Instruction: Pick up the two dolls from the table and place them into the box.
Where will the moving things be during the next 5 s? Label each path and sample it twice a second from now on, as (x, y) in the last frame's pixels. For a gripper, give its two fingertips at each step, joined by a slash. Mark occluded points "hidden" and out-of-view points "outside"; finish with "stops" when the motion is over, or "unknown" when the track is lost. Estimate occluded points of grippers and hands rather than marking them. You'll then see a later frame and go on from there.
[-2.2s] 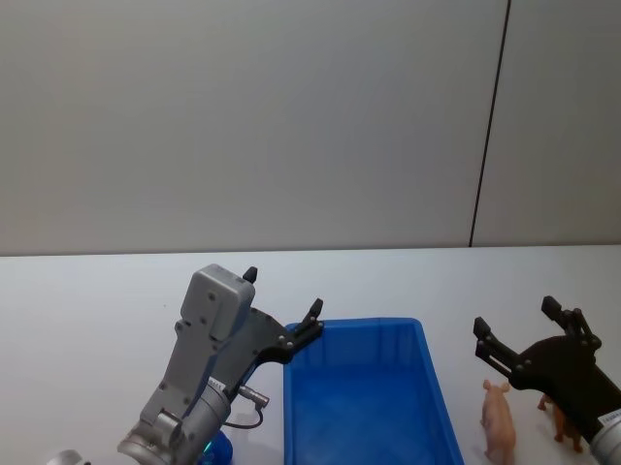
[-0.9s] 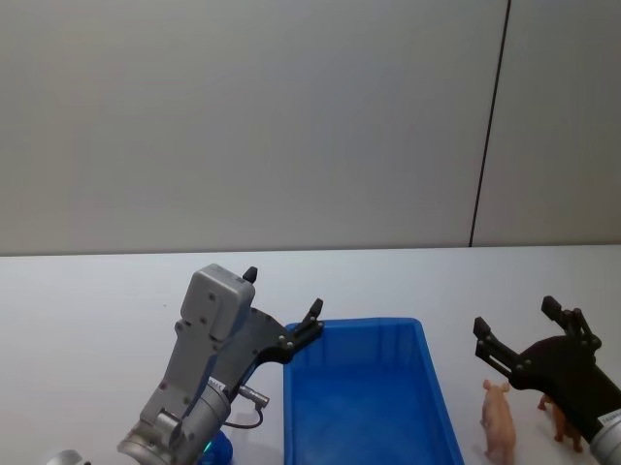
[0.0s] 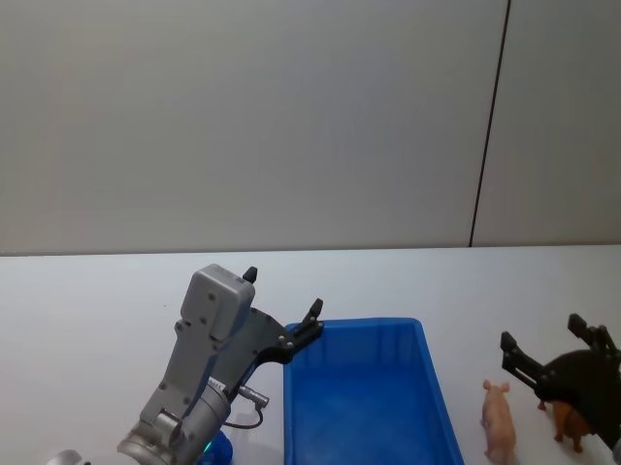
brown toy lion: (568, 414) (568, 414) (568, 414) (572, 412) (560, 399) (520, 358) (462, 328) (345, 393) (320, 410) stops
right gripper: (506, 335)/(573, 317) (534, 369)/(603, 353) (554, 397)/(618, 382) (566, 411)/(607, 401) (558, 402)/(590, 392) (521, 364)/(551, 351) (466, 336)/(495, 320) (412, 344)/(454, 321) (425, 349)/(478, 326) (456, 357)/(517, 337) (481, 382)/(546, 367)

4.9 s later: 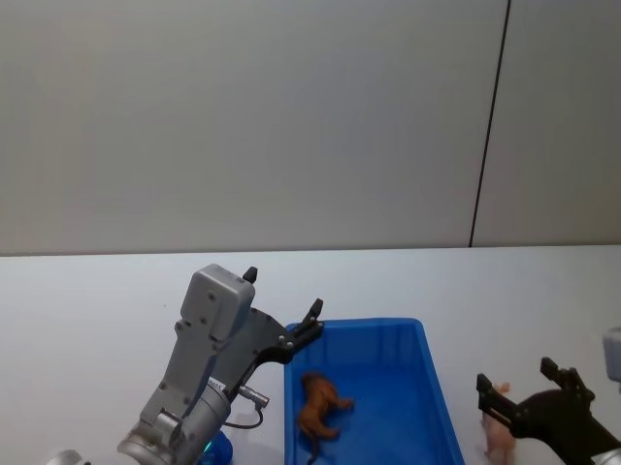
pink toy pig: (498, 423) (498, 423) (498, 423) (502, 416) (510, 403) (483, 372) (436, 391) (387, 424) (367, 437) stops
left gripper: (253, 269)/(319, 301) (253, 269)/(319, 301) (253, 269)/(319, 301) (253, 269)/(319, 301) (253, 269)/(319, 301) (253, 269)/(319, 301) (253, 269)/(319, 301) (253, 269)/(319, 301) (253, 269)/(319, 301) (253, 269)/(319, 301) (239, 281)/(305, 311)
right gripper: (481, 377)/(546, 361) (478, 405)/(542, 389) (475, 417)/(529, 405) (483, 418)/(526, 408) (498, 409)/(530, 402) (474, 382)/(503, 372) (433, 369)/(472, 352) (391, 361)/(443, 336) (398, 356)/(456, 332) (436, 352)/(498, 335) (453, 351)/(517, 336)

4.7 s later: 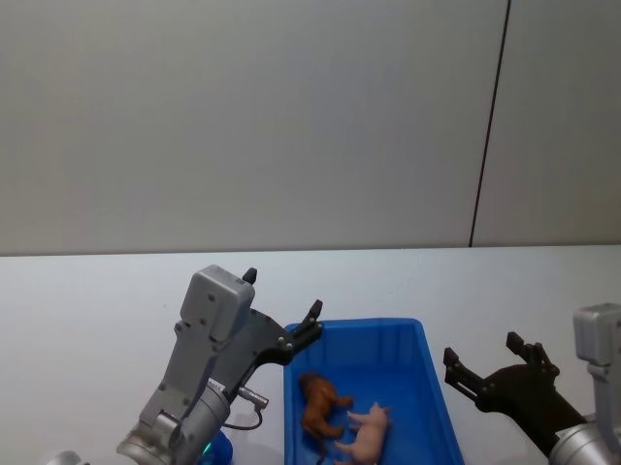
round blue toy: (212, 450) (212, 450) (212, 450) (212, 450) (212, 450) (211, 450) (214, 434) (227, 397) (256, 357) (289, 330) hidden
left gripper: (253, 270)/(319, 302) (229, 288)/(296, 318) (206, 320)/(272, 346) (189, 361)/(254, 384) (184, 393)/(244, 414) (186, 420)/(232, 436) (199, 419)/(226, 430) (212, 385)/(233, 394) (242, 346)/(260, 357) (296, 308)/(323, 329) (327, 291)/(368, 323)
right gripper: (448, 351)/(511, 335) (456, 351)/(520, 336) stops

